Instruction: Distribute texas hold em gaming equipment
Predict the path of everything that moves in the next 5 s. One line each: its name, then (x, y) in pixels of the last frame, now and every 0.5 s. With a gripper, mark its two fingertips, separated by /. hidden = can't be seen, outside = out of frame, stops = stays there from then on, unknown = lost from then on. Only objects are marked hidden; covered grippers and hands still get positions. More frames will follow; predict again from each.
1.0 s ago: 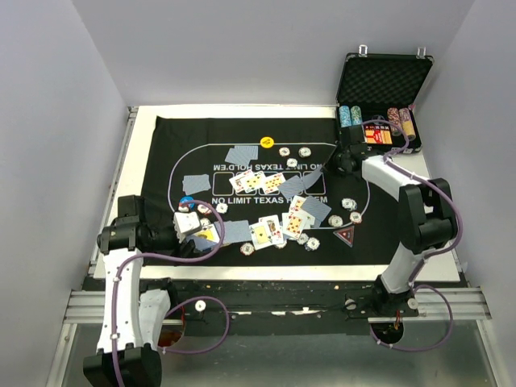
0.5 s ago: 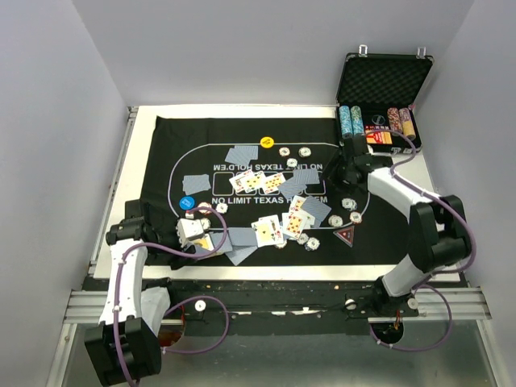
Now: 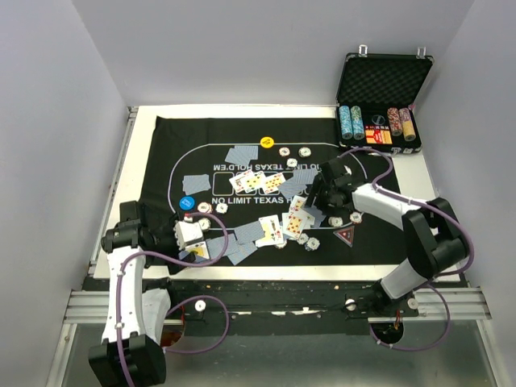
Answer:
blue-backed playing card: (249, 233) (249, 233) (249, 233) (249, 233) (249, 233) (249, 233) (249, 233) (248, 241) (249, 243) stops
face-up playing card: (264, 233) (263, 234) (262, 235) (262, 235) (262, 235) (262, 235) (262, 235) (258, 244) stops
face-up court card: (272, 230) (271, 231) (269, 231) (269, 231) (269, 231) (269, 231) (269, 231) (265, 239) (265, 240) stops
face-up red number card: (294, 224) (281, 219) (269, 214) (266, 216) (266, 215) (266, 214) (263, 214) hidden (255, 213) (248, 216) (243, 219)
face-up red number card: (299, 209) hidden hidden (278, 205) (281, 204) (282, 204) (269, 207) hidden (260, 214) (249, 214) hidden
right gripper: (307, 205)/(319, 212) (285, 212)/(297, 218) (263, 219)/(275, 223) (265, 208)/(277, 212) (288, 213)/(299, 219) (288, 202)/(298, 208) (265, 205)/(276, 209) (235, 233)/(246, 231) (248, 201)/(260, 202) (241, 217)/(252, 219) (235, 231)/(245, 233)

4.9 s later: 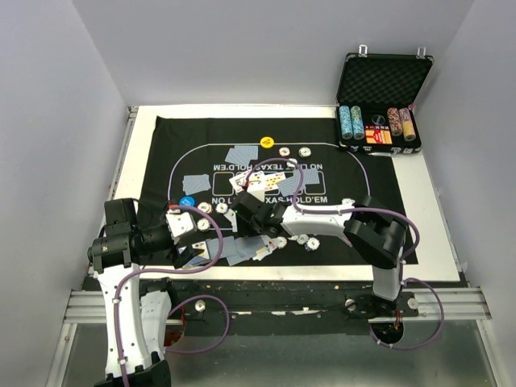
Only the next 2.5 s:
face-up red number card: (243, 219) (243, 220) (243, 220) (243, 221) (232, 234) (234, 235)
left gripper: (196, 242)/(186, 260) (199, 238)/(191, 255) (202, 234)/(196, 251) (202, 231)/(198, 248) (193, 218)/(185, 236) (179, 202)/(173, 223)
right gripper: (235, 234)/(246, 235) (232, 219)/(243, 222) (230, 206)/(240, 210) (224, 209)/(235, 214) (227, 239)/(236, 238) (245, 231)/(258, 229)

